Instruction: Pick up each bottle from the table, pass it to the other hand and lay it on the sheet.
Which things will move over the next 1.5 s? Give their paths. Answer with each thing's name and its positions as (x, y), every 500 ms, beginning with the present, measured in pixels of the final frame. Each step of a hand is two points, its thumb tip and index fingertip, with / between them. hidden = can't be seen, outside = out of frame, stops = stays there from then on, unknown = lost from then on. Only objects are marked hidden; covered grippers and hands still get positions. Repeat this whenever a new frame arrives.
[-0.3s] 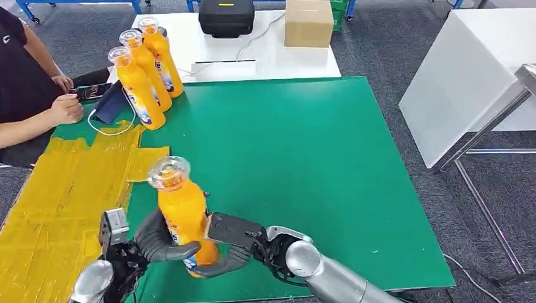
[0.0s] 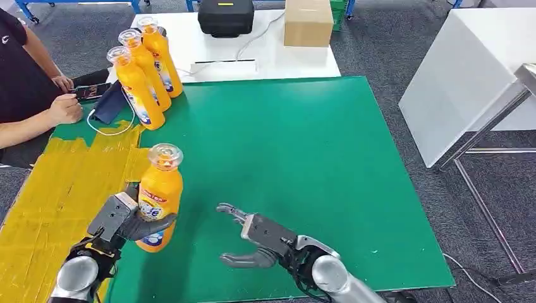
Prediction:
orange soda bottle: (159, 200) (124, 210) (114, 218) (119, 223)
left robot hand: (177, 217)/(151, 182) (138, 225)/(133, 187) (126, 230)/(134, 191) (131, 233)/(142, 193)
right robot hand: (220, 258)/(217, 208) (265, 239)/(244, 201) (284, 231)/(255, 198) (285, 231)/(255, 198)

